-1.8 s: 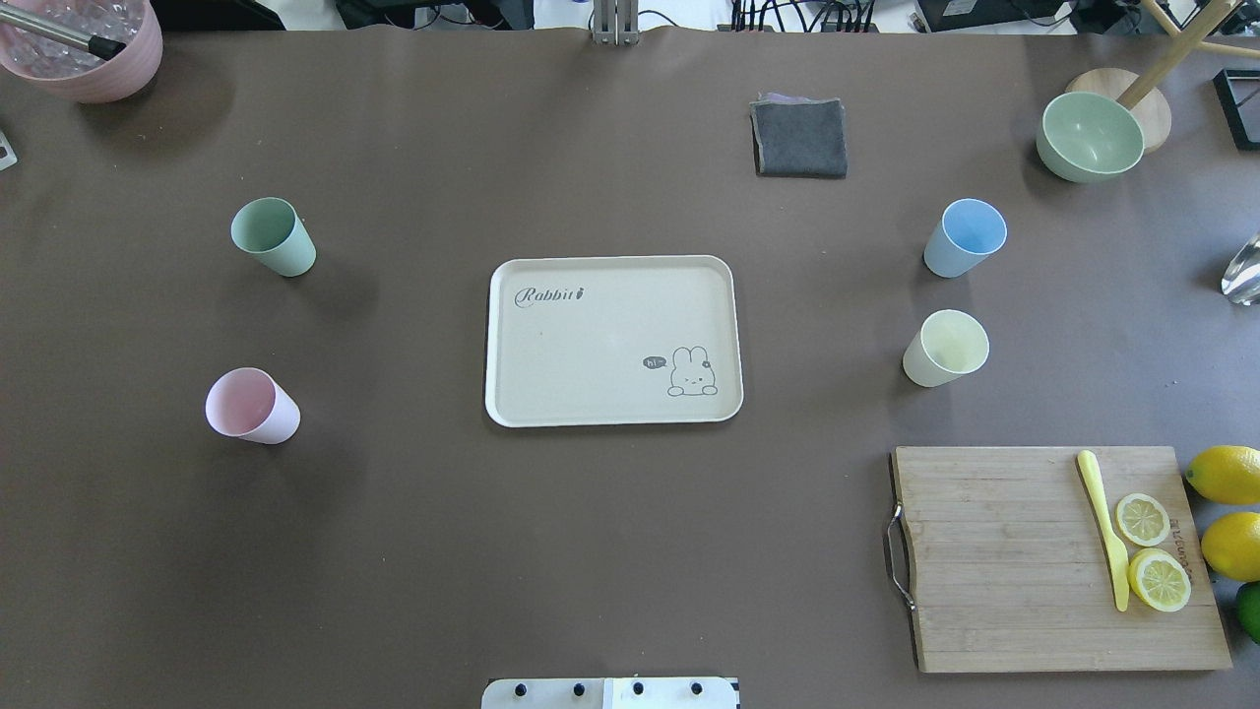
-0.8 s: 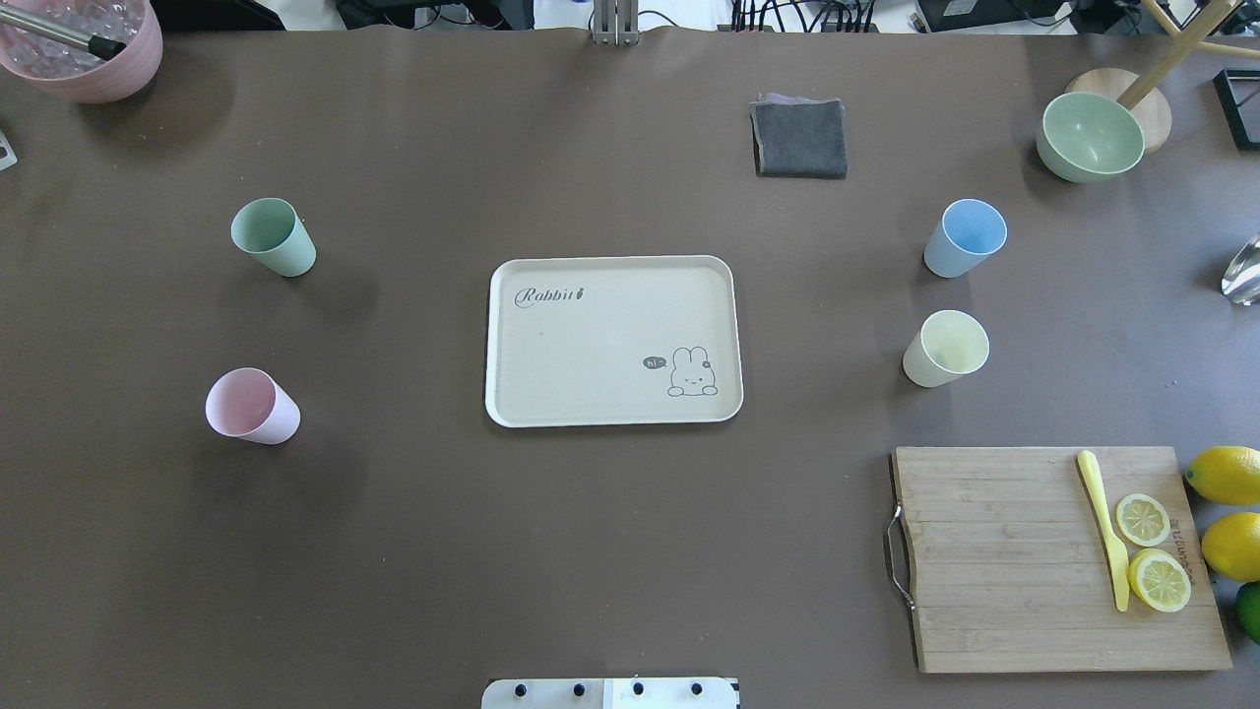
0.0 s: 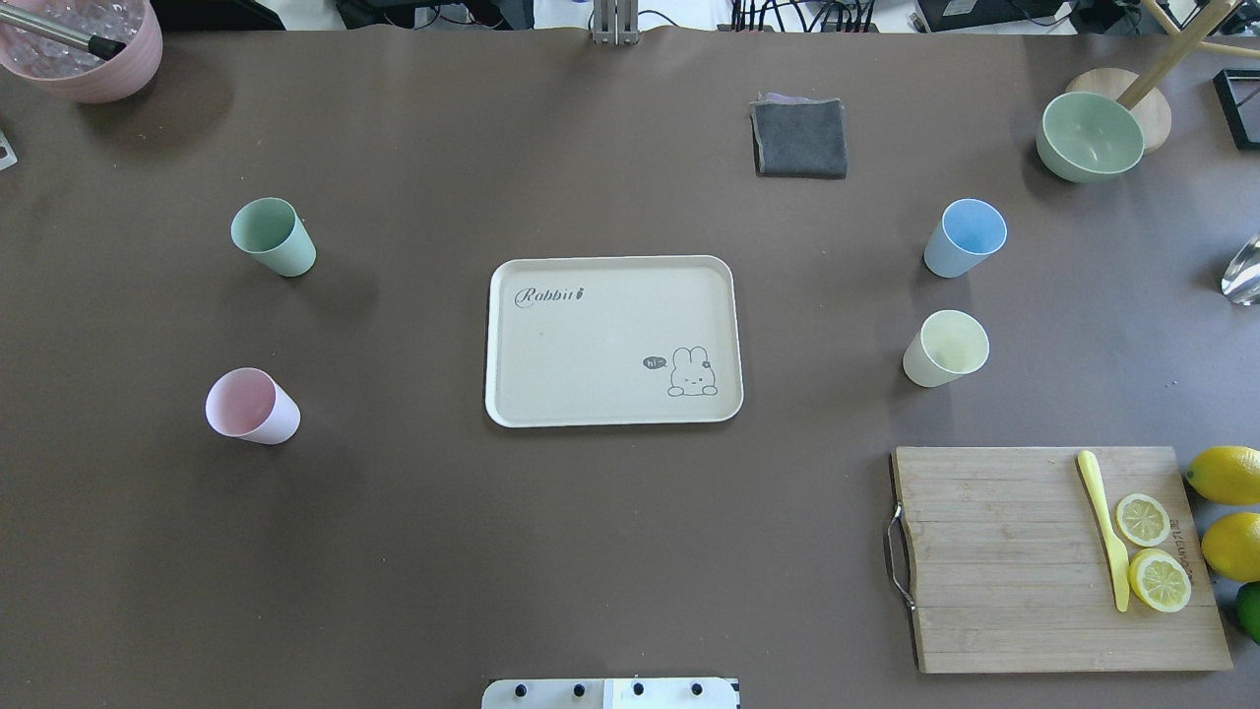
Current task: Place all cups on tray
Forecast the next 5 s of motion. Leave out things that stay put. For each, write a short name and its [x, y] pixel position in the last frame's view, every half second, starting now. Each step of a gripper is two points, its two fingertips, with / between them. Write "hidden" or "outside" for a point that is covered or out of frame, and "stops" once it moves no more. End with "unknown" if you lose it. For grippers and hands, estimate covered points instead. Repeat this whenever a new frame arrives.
green cup: [274, 236] [274, 236] [274, 236] [274, 236] [285, 230] [357, 192] [460, 219] [496, 252] [530, 281] stops
robot's left gripper: outside [58, 132]/[131, 144] [170, 175]/[237, 184] [210, 216]/[262, 225] [258, 224]/[261, 224] [330, 184]/[332, 184] [467, 239]/[469, 239] [505, 270]/[508, 270] [495, 260]/[530, 260] [450, 212]/[525, 212] [410, 195]/[485, 197]
robot's right gripper: outside [1128, 196]/[1208, 205] [1063, 203]/[1143, 212] [1060, 205]/[1139, 213] [1061, 209]/[1138, 217] [1041, 208]/[1112, 219] [1023, 212]/[1093, 224] [1015, 216]/[1085, 228] [994, 220]/[1062, 233] [990, 217]/[1056, 227] [990, 233]/[1020, 239]

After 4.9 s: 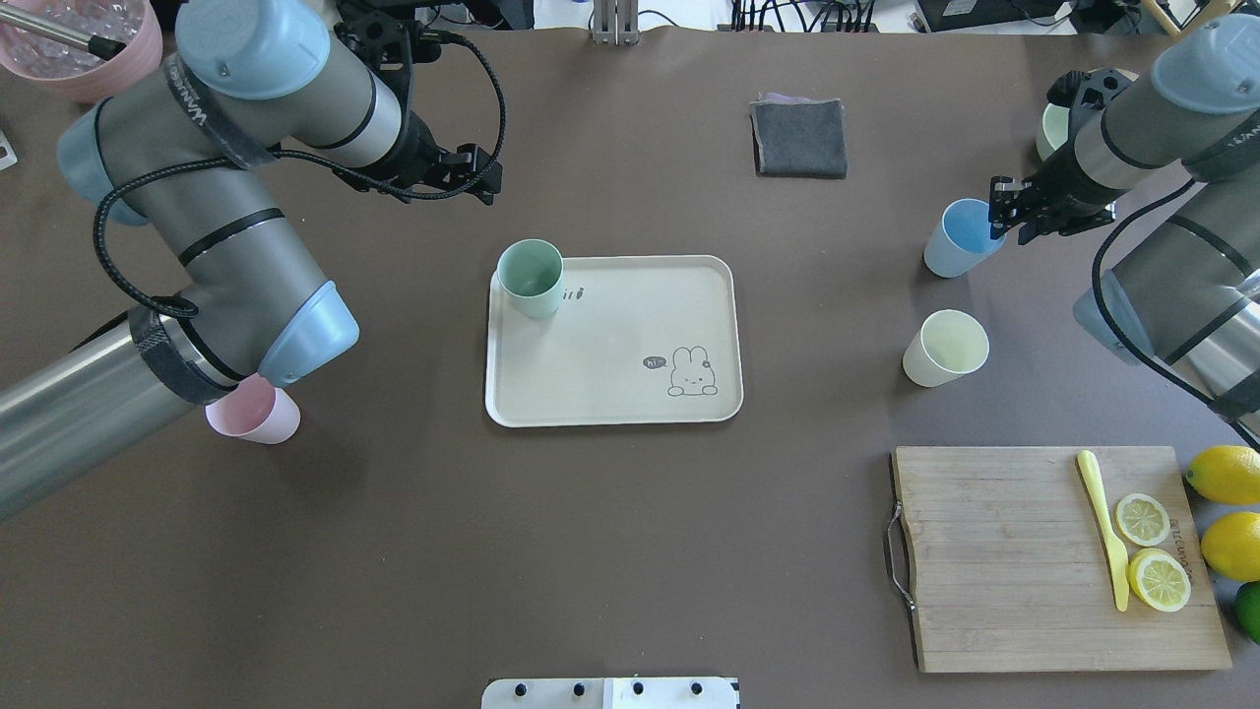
blue cup: [965, 236] [959, 240] [879, 220] [785, 211] [686, 263] [669, 282] stops
pink cup: [252, 406] [252, 406] [252, 406] [252, 406] [252, 406] [252, 406] [252, 406] [252, 406] [252, 406] [273, 395] [372, 361]
robot's left gripper: [416, 195]/[491, 197] [391, 188]/[466, 189] [279, 172]/[354, 180] [161, 210]/[237, 225] [143, 215]/[221, 230] [137, 218]/[215, 233] [108, 259]/[184, 273] [144, 348]/[217, 357] [188, 392]/[250, 398] [243, 390]/[245, 390] [346, 343]/[348, 343]
robot's right gripper: [989, 230]/[1027, 237] [990, 236]/[992, 236] [941, 200]/[943, 200] [812, 215]/[814, 215] [718, 271]/[720, 272] [690, 281]/[701, 286] [706, 224]/[769, 250] [820, 183]/[897, 209] [906, 183]/[987, 202] [956, 207]/[1037, 224] [1003, 257]/[1083, 271]

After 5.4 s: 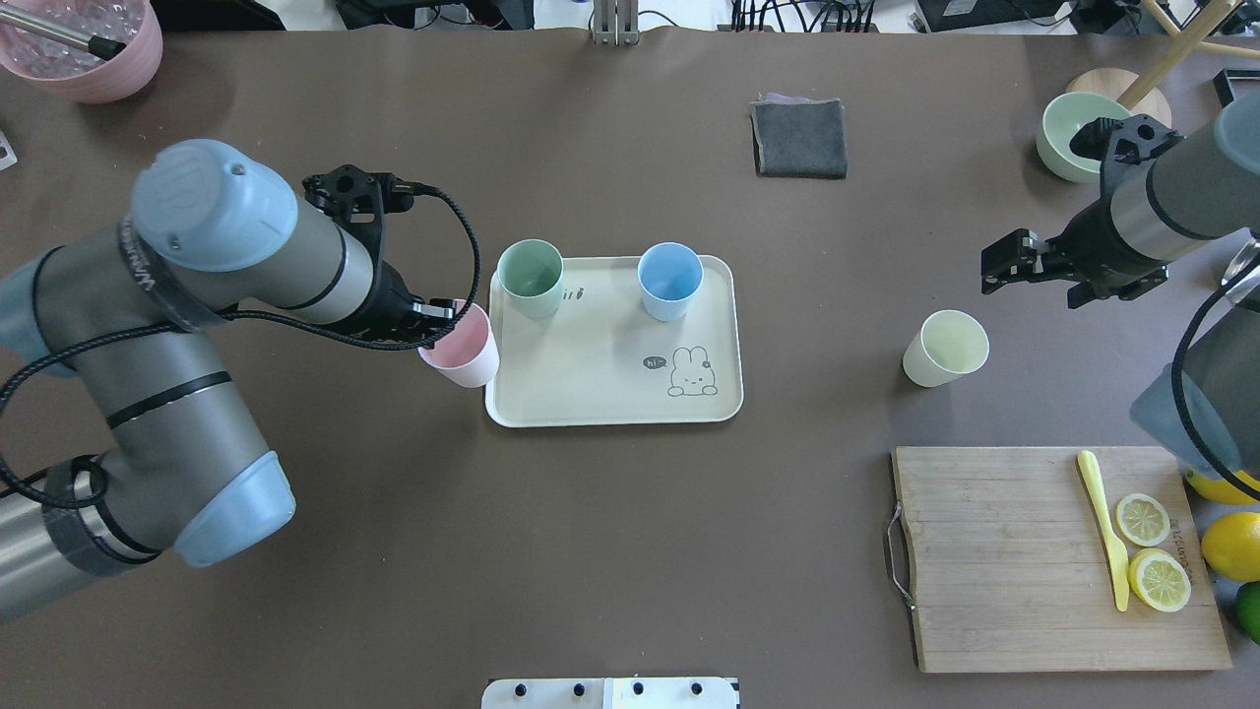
pink cup: [459, 345] [500, 340] [526, 338] stops
pale yellow cup: [945, 349] [945, 349] [945, 349] [945, 349] [945, 349] [899, 331] [838, 311] [773, 333] [709, 356] [680, 368] [682, 370]
robot's left gripper: [426, 339]/[429, 339] [492, 340]/[494, 340] [501, 331]/[504, 331] [458, 302]/[523, 301] [389, 236]/[473, 236] [290, 178]/[377, 184] [89, 147]/[172, 170] outside outside outside outside
robot's right gripper: [988, 285]/[1067, 298] [969, 304]/[1047, 315] [959, 321]/[1037, 329] [952, 340]/[1027, 348] [954, 360]/[997, 367] [946, 352]/[950, 352] [854, 321]/[857, 322] [760, 349]/[763, 351] [716, 374]/[719, 375] [693, 366]/[720, 375] [711, 309]/[786, 333]

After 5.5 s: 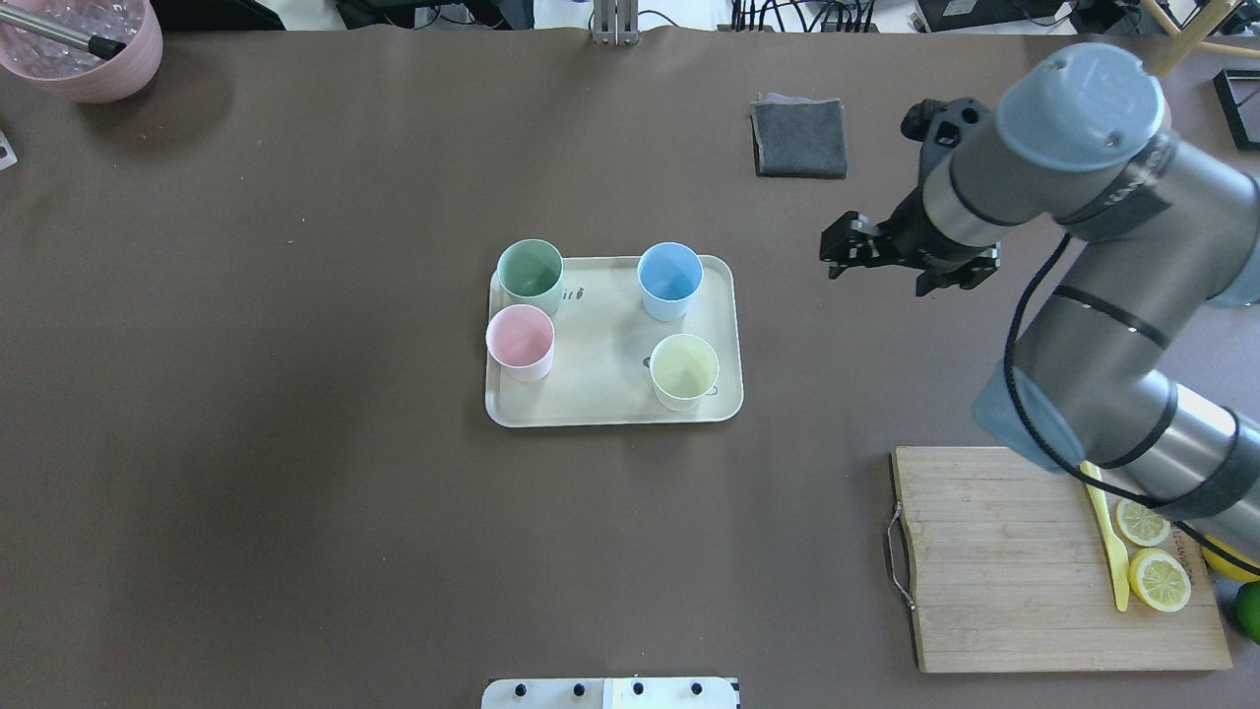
robot's right gripper: [868, 266]/[948, 279] [1091, 256]/[1172, 252] outside outside outside outside stops

